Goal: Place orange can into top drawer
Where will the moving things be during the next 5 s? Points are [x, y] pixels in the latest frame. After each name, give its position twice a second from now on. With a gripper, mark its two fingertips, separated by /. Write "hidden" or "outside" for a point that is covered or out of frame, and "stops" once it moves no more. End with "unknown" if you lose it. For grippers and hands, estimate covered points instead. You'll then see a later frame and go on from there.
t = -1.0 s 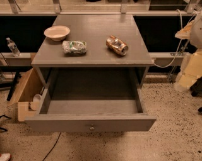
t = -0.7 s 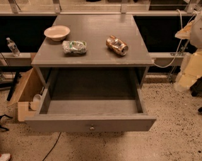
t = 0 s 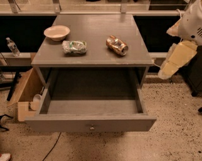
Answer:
orange can: [117, 46] [117, 46] [117, 46] [117, 46] [117, 46] [117, 46] [117, 46] [116, 46] [114, 46] [118, 48] [123, 49]
robot gripper: [162, 76]/[168, 32] [145, 66]/[160, 32] [135, 62]/[157, 32] [132, 60]/[153, 32] [123, 55]/[143, 31] [118, 52]/[137, 30] [113, 49]/[131, 29] [109, 51]/[125, 34] [110, 51]/[119, 42] [116, 54]/[124, 44] [122, 56]/[129, 46]

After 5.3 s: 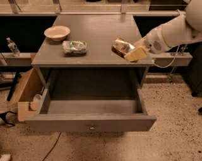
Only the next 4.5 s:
orange can: [126, 50] [126, 53] [123, 63] [118, 72] [113, 81] [108, 88] [102, 92] [98, 94] [96, 97] [96, 97]
robot gripper: [126, 58]/[132, 47] [126, 61]/[132, 49] [123, 71]/[128, 58] [119, 81]/[124, 67] [115, 90]/[119, 76] [109, 97]/[114, 83] [103, 99]/[107, 87] [98, 100]/[104, 90] [95, 102]/[102, 90] [99, 105]/[111, 86]

